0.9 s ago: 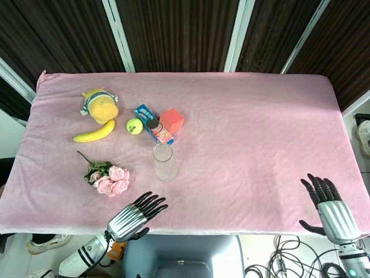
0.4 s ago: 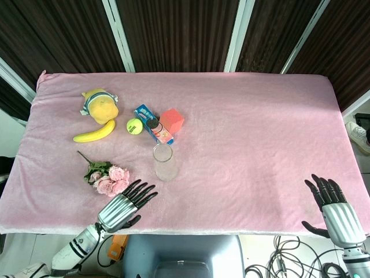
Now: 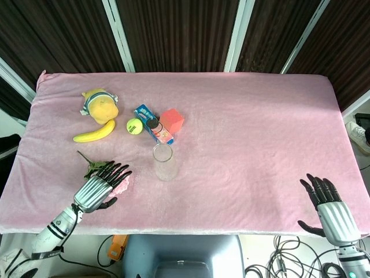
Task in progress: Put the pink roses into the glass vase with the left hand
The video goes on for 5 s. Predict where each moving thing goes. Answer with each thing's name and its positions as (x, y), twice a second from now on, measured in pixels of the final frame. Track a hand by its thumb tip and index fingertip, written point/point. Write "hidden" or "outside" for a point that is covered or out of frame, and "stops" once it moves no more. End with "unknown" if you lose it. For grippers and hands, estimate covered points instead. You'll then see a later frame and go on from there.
pink rose bouquet: (108, 177) (108, 177) (106, 177) (104, 177) (93, 169) (74, 143) (92, 127) (124, 123) (141, 127) (145, 135) (156, 141)
left robot hand: (117, 198)/(132, 172) (110, 196)/(127, 170) (111, 193)/(125, 173) (113, 185)/(115, 174) (103, 167)/(98, 164) (74, 129)/(70, 134) (90, 105)/(86, 116) (125, 101)/(121, 112) (143, 105)/(139, 114) (148, 115)/(144, 122) (160, 126)/(158, 130)

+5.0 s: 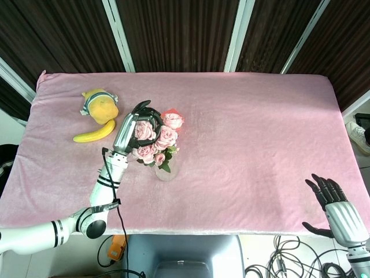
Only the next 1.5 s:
pink rose bouquet: (156, 141) (162, 143) (167, 144) (168, 145)
left robot hand: (160, 126)/(158, 130) (170, 136)/(159, 101) (172, 143)/(160, 96) (126, 153)/(118, 110)

